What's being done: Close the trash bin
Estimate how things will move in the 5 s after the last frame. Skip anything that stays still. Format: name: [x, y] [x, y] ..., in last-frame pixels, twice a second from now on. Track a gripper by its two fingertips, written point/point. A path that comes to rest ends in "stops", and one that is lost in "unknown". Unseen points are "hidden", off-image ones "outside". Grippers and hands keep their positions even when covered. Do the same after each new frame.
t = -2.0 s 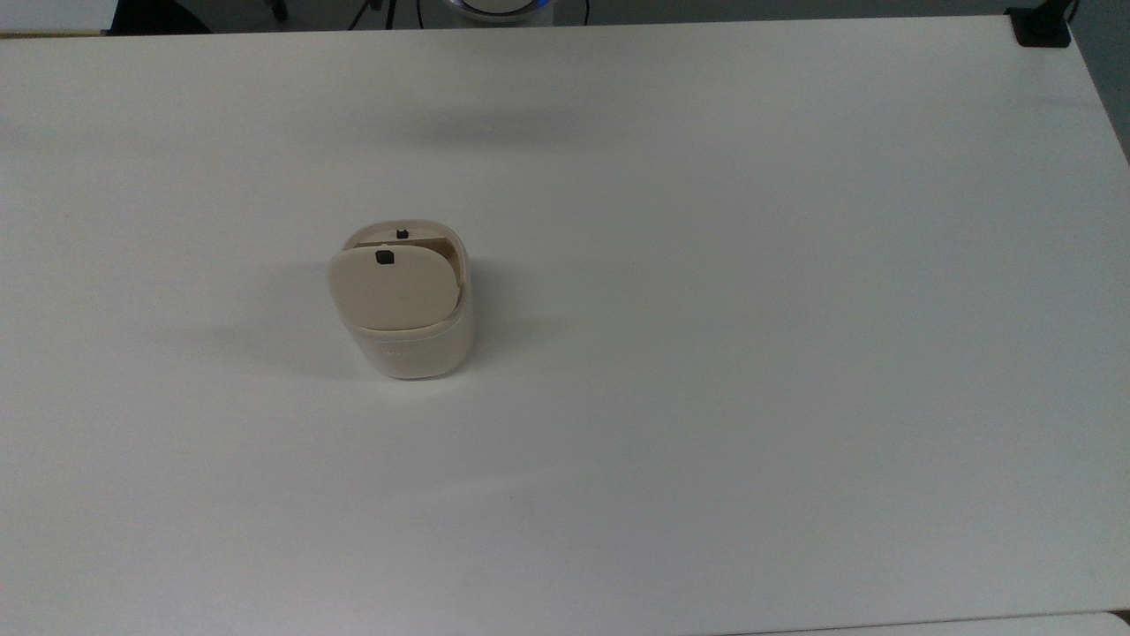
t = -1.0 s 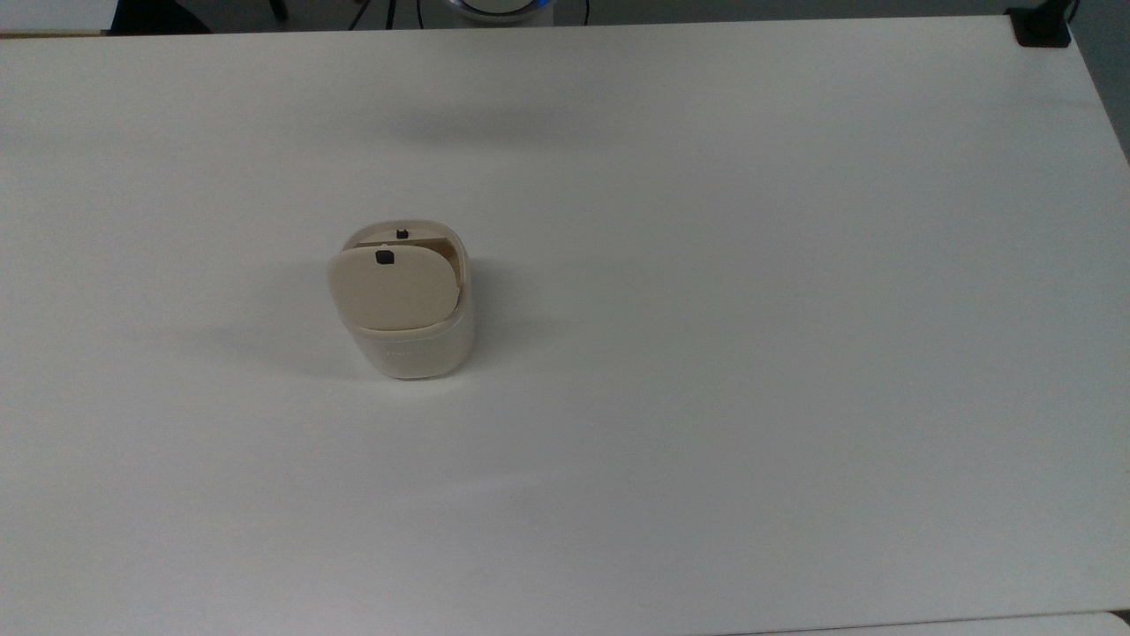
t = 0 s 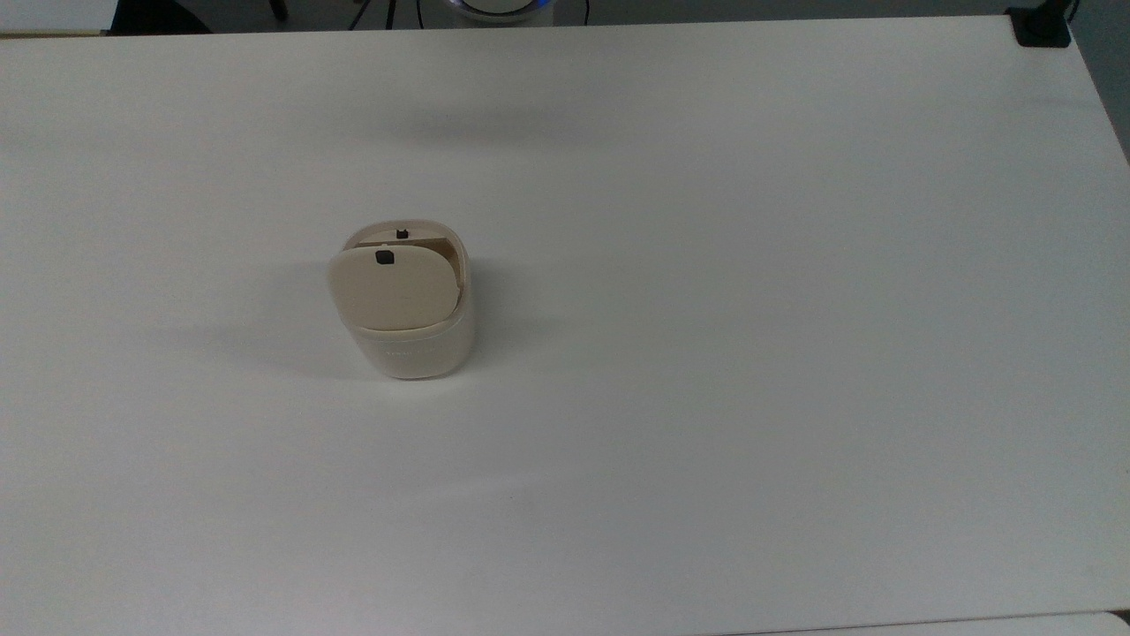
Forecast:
gripper: outside outside [263, 1]/[359, 2] [271, 17]/[347, 19] [311, 33]/[320, 33] [279, 123]/[279, 123] [262, 277]/[263, 277] [308, 312]/[309, 312] [337, 325]/[338, 325] [369, 297]/[370, 297] [380, 293]/[381, 293]

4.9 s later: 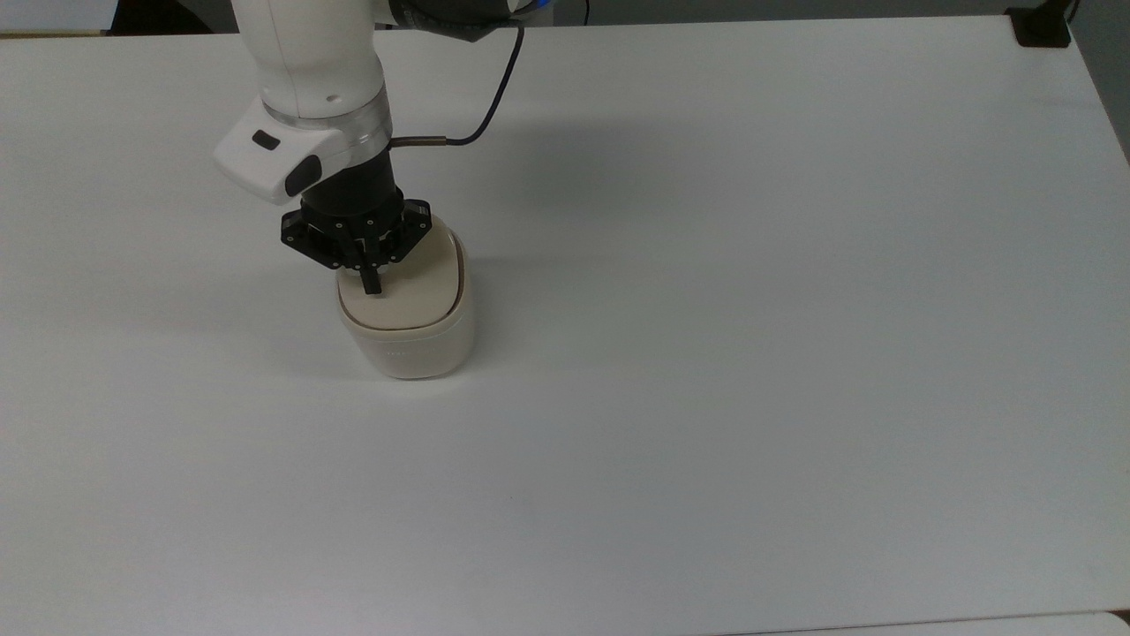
gripper: [379, 294]/[380, 294] [378, 276]/[379, 276] [388, 245]/[388, 245] [390, 238]/[391, 238] [395, 239]/[396, 238] [395, 239]/[396, 238] [395, 240]/[396, 240] [394, 240]/[395, 240] [368, 199]/[369, 199] [351, 121]/[352, 121] [372, 30]/[375, 30]

